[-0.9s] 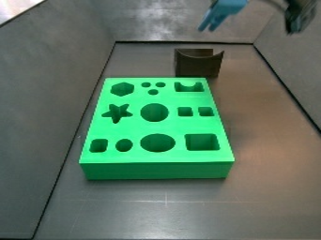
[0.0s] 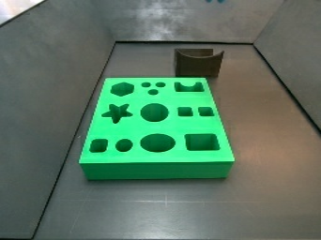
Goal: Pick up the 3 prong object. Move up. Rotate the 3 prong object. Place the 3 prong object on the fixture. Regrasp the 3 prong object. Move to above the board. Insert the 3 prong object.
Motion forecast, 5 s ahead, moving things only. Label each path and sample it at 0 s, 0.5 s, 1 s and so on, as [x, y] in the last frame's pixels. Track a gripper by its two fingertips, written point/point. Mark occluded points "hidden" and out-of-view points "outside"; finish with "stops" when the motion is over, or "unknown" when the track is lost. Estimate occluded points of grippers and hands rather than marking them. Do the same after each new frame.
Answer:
blue three-prong object: [218, 0] [192, 3] [167, 5] [155, 8] [163, 8] [167, 12] [167, 18] [166, 24] [159, 31] [156, 37] [154, 42]
gripper: outside outside outside outside outside outside outside [178, 3]/outside [165, 21]/[155, 15] [163, 33]/[153, 26] [162, 36]/[152, 29]

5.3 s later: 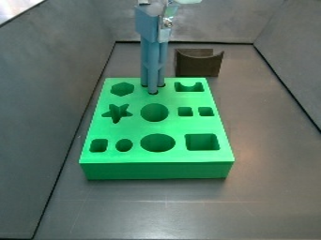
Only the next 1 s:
blue three-prong object: [152, 45] [152, 46] [152, 53]
gripper: [160, 38]/[150, 31] [160, 39]/[149, 32] [160, 46]/[149, 39]

